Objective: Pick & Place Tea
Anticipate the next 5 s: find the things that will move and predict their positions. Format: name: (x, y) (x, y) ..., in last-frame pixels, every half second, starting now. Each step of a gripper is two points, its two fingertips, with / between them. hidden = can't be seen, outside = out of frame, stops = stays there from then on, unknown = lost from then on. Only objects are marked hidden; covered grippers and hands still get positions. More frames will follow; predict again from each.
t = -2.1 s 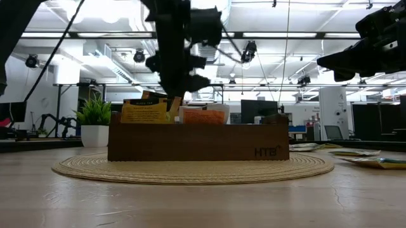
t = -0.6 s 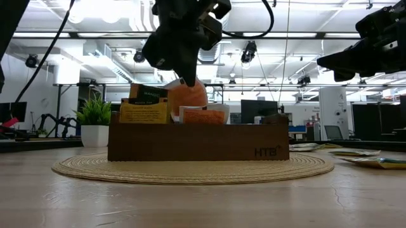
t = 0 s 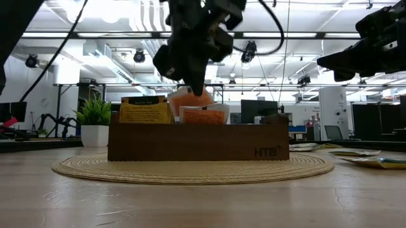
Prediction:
orange and white tea packet: (192, 109) (207, 103) (190, 106) (188, 110) (188, 109) (188, 109) (190, 110) stops
robot's left gripper: (201, 95)/(201, 95) (213, 86)/(213, 86) (199, 93)/(199, 93) (191, 102)/(200, 94) (185, 94)/(203, 76) (172, 86)/(192, 59) (186, 91)/(208, 63) (197, 79)/(214, 53) (211, 64)/(229, 22) (208, 98)/(226, 80) (211, 94)/(227, 79)

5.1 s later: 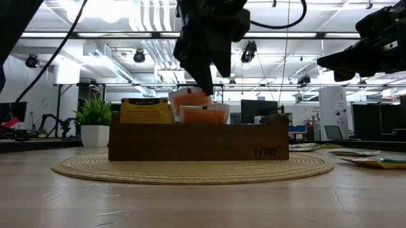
orange and white tea packet: (192, 112) (192, 111) (192, 111) (192, 111) (192, 111) (194, 110) (198, 108) (200, 112) (202, 118) (204, 124) (202, 122)
robot's left gripper: (213, 92)/(228, 76) (208, 45)/(215, 25) (242, 38)/(262, 15) (215, 61)/(233, 55) (186, 80)/(197, 84) (186, 100)/(194, 101) (202, 91)/(202, 91) (200, 96)/(200, 96) (203, 128)/(203, 128) (214, 108)/(214, 108) (197, 112)/(198, 111)

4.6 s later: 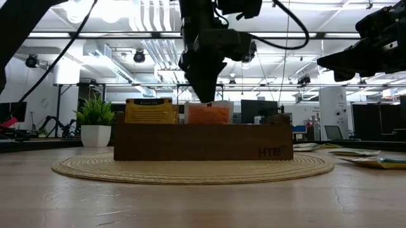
orange and white tea packet: (204, 125) (201, 121) stops
orange and white tea packet: hidden hidden hidden hidden hidden hidden hidden hidden hidden (186, 82) (191, 52)
robot's left gripper: (212, 110)/(212, 110) (197, 112)/(198, 111) (199, 102)/(203, 100) (202, 91)/(204, 93) (203, 115)/(208, 117) (197, 127)/(202, 129) (188, 142)/(193, 145) (178, 150)/(178, 150) (178, 128)/(178, 128) (186, 68)/(186, 68) (191, 35)/(191, 35)

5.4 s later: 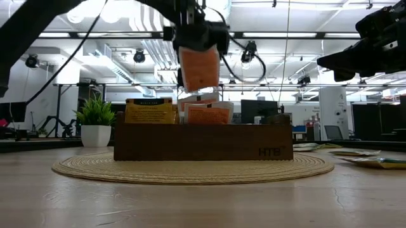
orange and white tea packet: (199, 68) (205, 80) (207, 90) (206, 99) (205, 108) (218, 67) (215, 76) (211, 84) (207, 93) (201, 103) (195, 117)
robot's left gripper: (200, 56)/(200, 56) (206, 73)/(206, 73) (207, 78)/(207, 78) (205, 106)/(205, 106) (205, 101)/(205, 101) (216, 58)/(216, 58) (213, 60)/(213, 60) (210, 85)/(210, 85) (206, 80)/(206, 80) (204, 82)/(204, 82) (192, 113)/(192, 113)

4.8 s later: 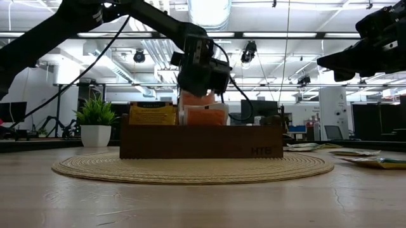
orange and white tea packet: (199, 124) (200, 125) (200, 123) (200, 123) (200, 123) (200, 123) (200, 123) (192, 124) stops
orange and white tea packet: (197, 109) (198, 121) (199, 123) (199, 123) (199, 123) (199, 123) (199, 123) (192, 124) stops
wooden tea box: (201, 139) (199, 139) (199, 139) (199, 139) (199, 139) (199, 139) (199, 139) (189, 139) stops
round woven placemat: (193, 166) (193, 166) (193, 166) (193, 166) (193, 166) (193, 166) (193, 166) (181, 163) (181, 163) (181, 163) (185, 163)
robot's left gripper: (197, 100)/(197, 100) (194, 114)/(195, 110) (205, 102)/(208, 85) (193, 117)/(195, 112) (196, 113)/(198, 108) (205, 126)/(205, 126) (201, 154)/(200, 157) (202, 136)/(202, 136) (203, 108)/(203, 108) (200, 109)/(200, 109) (188, 130)/(188, 130)

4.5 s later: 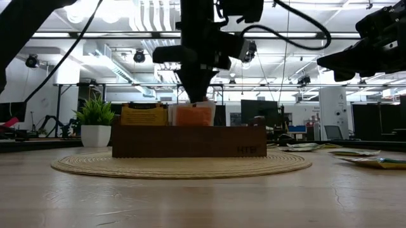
round woven placemat: (181, 163) (185, 163) (189, 164) stops
robot's left gripper: (200, 109)/(200, 109) (188, 130)/(188, 130) (193, 157)/(193, 157) (195, 142)/(192, 142) (194, 116)/(187, 116) (197, 99)/(193, 104) (196, 117)/(191, 115) (198, 117)/(193, 116) (204, 85)/(199, 83) (218, 75)/(219, 75) (229, 82)/(233, 82)

